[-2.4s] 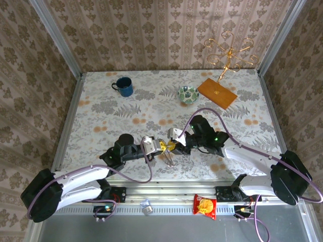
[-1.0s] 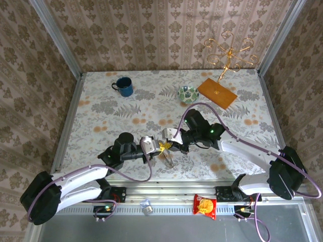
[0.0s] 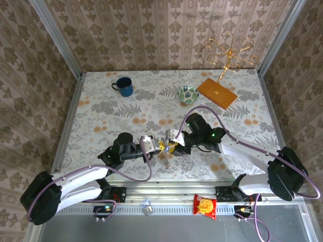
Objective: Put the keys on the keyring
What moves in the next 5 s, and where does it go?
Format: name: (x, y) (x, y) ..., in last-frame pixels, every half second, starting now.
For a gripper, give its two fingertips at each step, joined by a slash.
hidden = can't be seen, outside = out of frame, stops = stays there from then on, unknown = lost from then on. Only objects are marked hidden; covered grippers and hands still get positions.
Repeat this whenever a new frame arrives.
large flat metal keyring: (166, 153) (166, 153) (166, 153) (165, 153) (160, 153) (151, 153) (141, 153) (138, 151) (145, 149) (162, 151) (167, 153)
robot's left gripper: (164, 146)/(164, 146) (165, 145)/(165, 146) (165, 145)/(165, 145) (164, 146)/(164, 146) (165, 145)/(165, 145) (158, 138)/(162, 148) (122, 120)/(135, 126) (111, 120)/(124, 123) (112, 120)/(126, 123) (115, 120)/(129, 123) (115, 120)/(128, 123)
robot's right gripper: (169, 152)/(169, 145) (167, 152)/(167, 144) (166, 152)/(166, 148) (169, 151)/(169, 150) (170, 147)/(170, 146) (173, 145)/(173, 144) (153, 147)/(153, 146) (137, 143)/(137, 142) (162, 144)/(162, 144) (181, 147)/(181, 147) (190, 150)/(189, 146)

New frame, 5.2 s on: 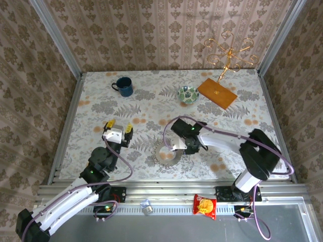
large flat metal keyring: (168, 153) (168, 153) (168, 153) (168, 153) (168, 153) (167, 153) (168, 150) (170, 147) (167, 145) (169, 149) (167, 152)
robot's left gripper: (116, 120)/(129, 123) (123, 119)/(135, 124) (129, 120)/(141, 124) (126, 121)/(138, 124) (124, 121)/(136, 124) (124, 121)/(136, 124) (125, 121)/(137, 125) (132, 119)/(143, 125) (144, 125)/(149, 131) (157, 137)/(158, 142) (162, 141)/(163, 145)
robot's right gripper: (191, 149)/(190, 143) (185, 139)/(191, 133) (183, 150)/(188, 151) (174, 160)/(178, 164) (171, 165)/(174, 169) (171, 166)/(171, 166) (177, 156)/(177, 157) (174, 137)/(174, 137) (169, 139)/(169, 139) (164, 141)/(164, 141) (163, 143)/(163, 143)

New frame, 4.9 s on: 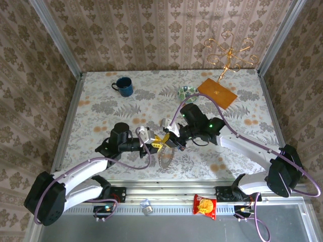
large flat metal keyring: (167, 152) (167, 152) (166, 152) (167, 153) (165, 151) (165, 153) (166, 154) (159, 149) (139, 137) (117, 127) (105, 128)
robot's left gripper: (162, 141)/(163, 145) (163, 144)/(163, 144) (163, 144)/(163, 144) (164, 144)/(164, 145) (164, 145)/(164, 145) (163, 146)/(164, 146) (163, 145)/(164, 148) (163, 147)/(164, 147) (149, 132)/(149, 132) (110, 119)/(110, 119) (86, 121)/(86, 121)
robot's right gripper: (163, 143)/(163, 142) (163, 144)/(163, 142) (173, 146)/(174, 139) (168, 148)/(168, 143) (167, 146)/(167, 141) (166, 146)/(166, 146) (165, 148)/(165, 148) (164, 149)/(164, 143) (167, 147)/(170, 137) (135, 152)/(138, 145) (117, 144)/(122, 140)

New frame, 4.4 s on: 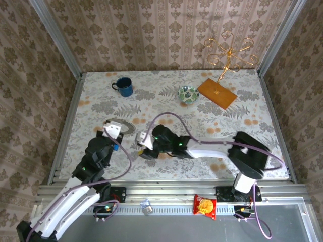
large flat metal keyring: (119, 127) (107, 127) (94, 128) (101, 127) (116, 126) (129, 128) (145, 136) (149, 137) (147, 139) (148, 144) (149, 143)
key with blue tag: (116, 147) hidden hidden hidden hidden hidden (183, 159) (179, 153) stops
robot's left gripper: (115, 120)/(115, 120) (87, 121)/(87, 121) (86, 122)/(86, 122) (87, 122)/(87, 122) (105, 121)/(105, 121) (126, 121)/(126, 121) (141, 127)/(141, 128) (144, 131)/(144, 131) (144, 132)/(144, 133) (145, 134)/(145, 134) (145, 135)/(145, 136)
robot's right gripper: (140, 153)/(141, 145) (118, 145)/(123, 140) (116, 145)/(120, 143) (118, 146)/(118, 146) (147, 144)/(147, 144) (185, 144)/(185, 144) (185, 150)/(185, 150) (177, 144)/(177, 144) (182, 142)/(186, 141) (178, 150)/(185, 148) (175, 150)/(180, 149)

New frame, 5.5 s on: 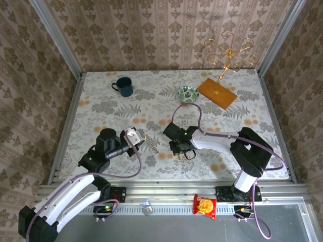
large flat metal keyring: (149, 142) (150, 145) (152, 144) (153, 144) (152, 145) (151, 145) (153, 146) (153, 145) (153, 145) (153, 148) (157, 151)
key with blue tag: (178, 151) (178, 151) (178, 153) (177, 155) hidden (179, 158) (180, 159) (181, 160) (181, 160) (178, 156) (174, 148)
robot's left gripper: (145, 136)/(145, 136) (145, 136)/(145, 136) (146, 137)/(146, 137) (148, 138)/(148, 138) (148, 139)/(148, 139) (148, 139)/(149, 139) (149, 139)/(149, 139) (149, 139)/(149, 139) (149, 139)/(149, 139) (149, 139)/(149, 139) (154, 144)/(154, 144)
robot's right gripper: (177, 149)/(179, 149) (178, 149)/(179, 149) (183, 145)/(183, 145) (179, 160)/(180, 159) (181, 157)/(181, 156) (180, 155)/(181, 155) (180, 157)/(184, 155) (180, 158)/(183, 157) (180, 157)/(182, 156) (180, 156)/(180, 155) (175, 147)/(175, 147)

